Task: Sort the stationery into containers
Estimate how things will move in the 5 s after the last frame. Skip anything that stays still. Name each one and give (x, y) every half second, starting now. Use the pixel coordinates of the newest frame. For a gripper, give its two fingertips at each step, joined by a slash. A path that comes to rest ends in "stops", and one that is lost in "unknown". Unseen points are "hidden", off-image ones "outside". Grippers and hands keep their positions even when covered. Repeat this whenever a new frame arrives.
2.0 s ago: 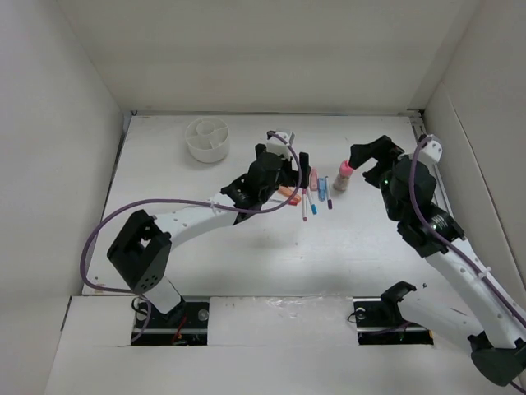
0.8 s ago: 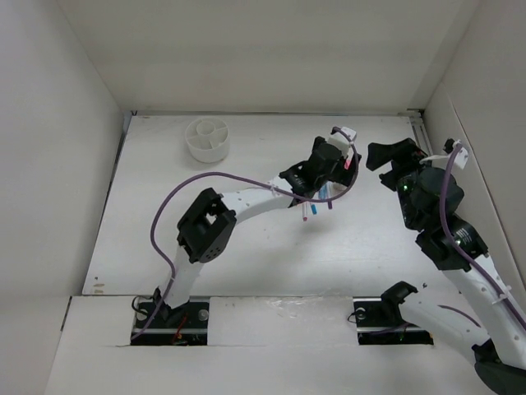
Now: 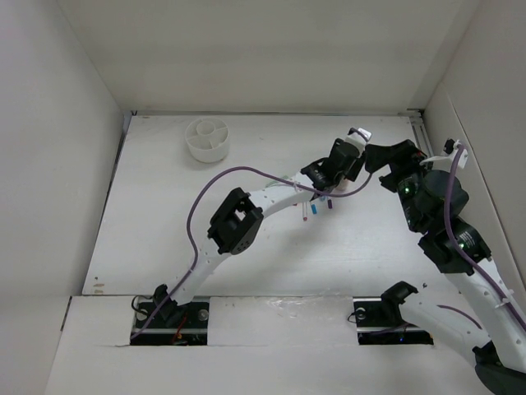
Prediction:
pink-capped clear bottle: (344, 175) (344, 175) (304, 101) (216, 103) (203, 117) (204, 119) (208, 126) (210, 136) stops
left gripper: (339, 156)/(358, 168) (339, 160)/(357, 169) (288, 83)/(305, 87) (199, 90)/(217, 91) (188, 104)/(206, 105) (190, 106)/(208, 106) (183, 104)/(209, 101) (194, 97)/(228, 92) (256, 108)/(276, 110) (295, 150)/(314, 152) (309, 170)/(324, 173)
right gripper: (367, 167)/(381, 181) (367, 168)/(381, 181) (374, 175)/(390, 191) (339, 183)/(356, 194) (322, 188)/(338, 199) (317, 190)/(334, 200) (315, 191)/(332, 201) (319, 191)/(333, 200) (333, 188)/(342, 197) (349, 183)/(357, 195) (354, 186)/(361, 198)

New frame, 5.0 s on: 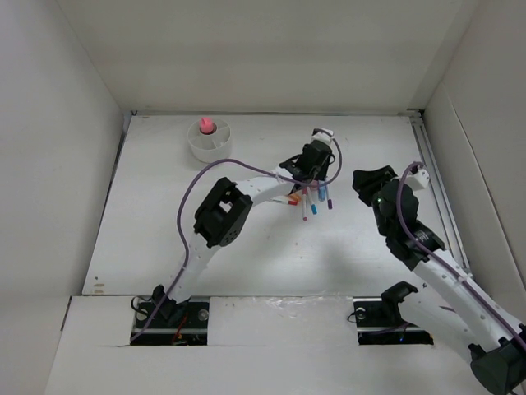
left gripper: (309, 170)/(324, 174) (307, 175)/(315, 177) (291, 168)/(299, 170) (275, 161)/(283, 162) (259, 153)/(267, 155) (243, 146)/(251, 147) (227, 139)/(235, 140) (211, 132)/(219, 133) (195, 125)/(203, 125) (192, 123)/(200, 123) (190, 122)/(200, 122)
right gripper: (354, 186)/(362, 198) (353, 186)/(361, 198) (352, 186)/(359, 198) (350, 186)/(358, 198) (349, 187)/(357, 198) (347, 187)/(356, 198) (346, 187)/(355, 198) stops

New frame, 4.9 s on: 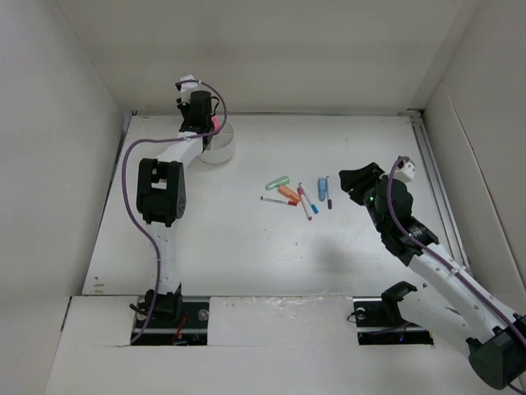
left gripper: (192, 123)/(200, 123) (185, 120)/(201, 122) (182, 116)/(204, 120) (175, 114)/(200, 118) (170, 119)/(196, 121) (164, 123)/(192, 125) (157, 125)/(185, 126) (151, 125)/(180, 126) (155, 125)/(183, 125) (158, 128)/(187, 125) (160, 131)/(191, 126)

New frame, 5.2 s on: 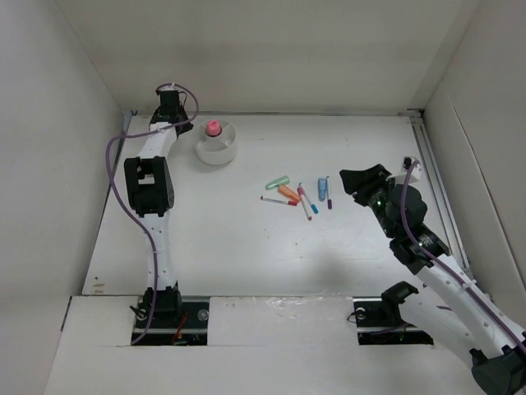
left gripper: (161, 132)/(192, 126) (164, 131)/(194, 123) (168, 129)/(195, 121) (171, 128)/(191, 122) (173, 127)/(185, 124) (174, 121)/(183, 118) (177, 127)/(186, 124) (182, 146)/(192, 142) (188, 164)/(198, 159) (188, 167)/(198, 162) (182, 149)/(192, 144)

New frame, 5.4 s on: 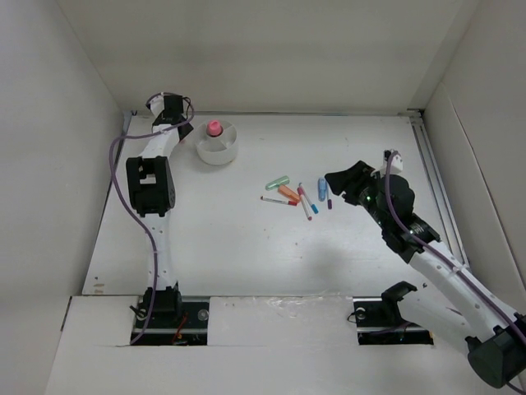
pink highlighter: (177, 134) (177, 134) (177, 135) (178, 135) (180, 134) (183, 142) (187, 152) (191, 163) (195, 173) (208, 191) (212, 195)
left gripper: (178, 137)/(187, 132) (175, 137)/(184, 132) (172, 138)/(181, 132) (171, 138)/(179, 131) (170, 137)/(178, 130) (173, 144)/(182, 138) (178, 153)/(187, 149) (184, 163)/(192, 159) (189, 172)/(197, 170) (184, 186)/(206, 176) (201, 190)/(231, 181)

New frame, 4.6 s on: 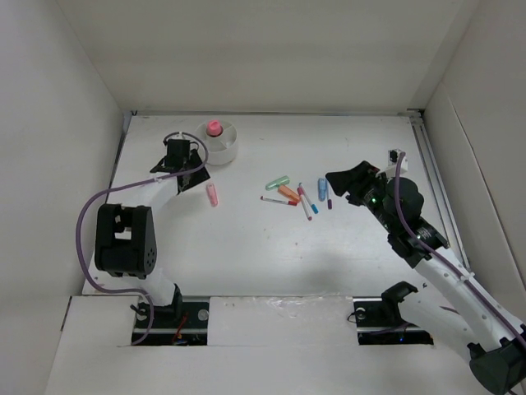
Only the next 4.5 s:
pink highlighter: (212, 195) (212, 195) (212, 195) (212, 195) (211, 195) (210, 194) (210, 194) (207, 180) (201, 149) hidden
left gripper: (182, 189)/(209, 177) (201, 190)/(230, 180) (199, 189)/(224, 178) (200, 192)/(225, 181) (199, 193)/(221, 184) (200, 189)/(214, 183) (198, 192)/(218, 183) (200, 177)/(210, 172) (193, 143)/(202, 139) (191, 132)/(200, 129)

